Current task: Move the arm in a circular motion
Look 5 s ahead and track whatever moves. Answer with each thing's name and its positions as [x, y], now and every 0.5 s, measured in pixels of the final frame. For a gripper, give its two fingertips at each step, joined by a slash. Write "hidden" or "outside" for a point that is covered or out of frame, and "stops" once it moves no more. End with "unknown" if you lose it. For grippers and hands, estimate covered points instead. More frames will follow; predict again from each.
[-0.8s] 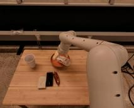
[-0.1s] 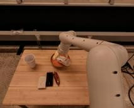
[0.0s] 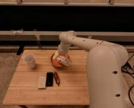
robot's right gripper: [54, 60]/[65, 57] [54, 60]/[65, 57] [54, 60]/[65, 57] [54, 60]/[65, 57] [54, 60]/[65, 57] [54, 60]/[65, 57] [54, 60]/[65, 57] [53, 59]/[65, 55] [45, 55]/[56, 50] [36, 59]/[46, 52] [27, 70]/[37, 59]

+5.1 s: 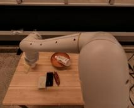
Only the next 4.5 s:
robot's right gripper: [26, 73]/[36, 60] [30, 85]/[41, 71] [47, 81]/[59, 71] [60, 71]/[71, 65] [65, 60]/[77, 55] [58, 53]/[69, 48] [46, 55]/[55, 47] [35, 63]/[44, 51] [30, 72]/[40, 59] [38, 71]/[49, 60]

